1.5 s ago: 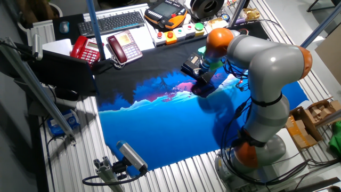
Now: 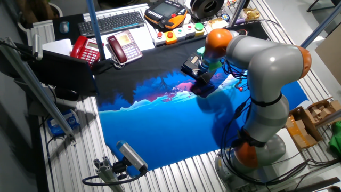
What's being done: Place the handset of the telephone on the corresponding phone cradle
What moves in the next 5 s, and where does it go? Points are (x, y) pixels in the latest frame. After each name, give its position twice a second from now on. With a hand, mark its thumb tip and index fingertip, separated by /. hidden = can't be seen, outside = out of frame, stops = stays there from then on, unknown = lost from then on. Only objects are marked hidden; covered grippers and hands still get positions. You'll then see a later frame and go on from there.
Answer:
human hand: outside outside outside outside (128, 2)/(125, 5) (118, 3)/(116, 7) stops

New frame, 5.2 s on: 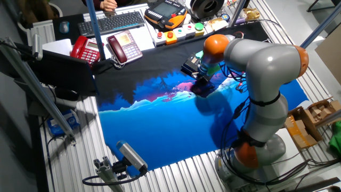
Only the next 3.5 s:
human hand: (116, 3)/(115, 8) (116, 3)/(115, 8) (117, 4)/(115, 8) (117, 4)/(116, 9) (119, 6)/(117, 11) (124, 9)/(123, 15) (128, 9)/(128, 16) (132, 9)/(132, 17)

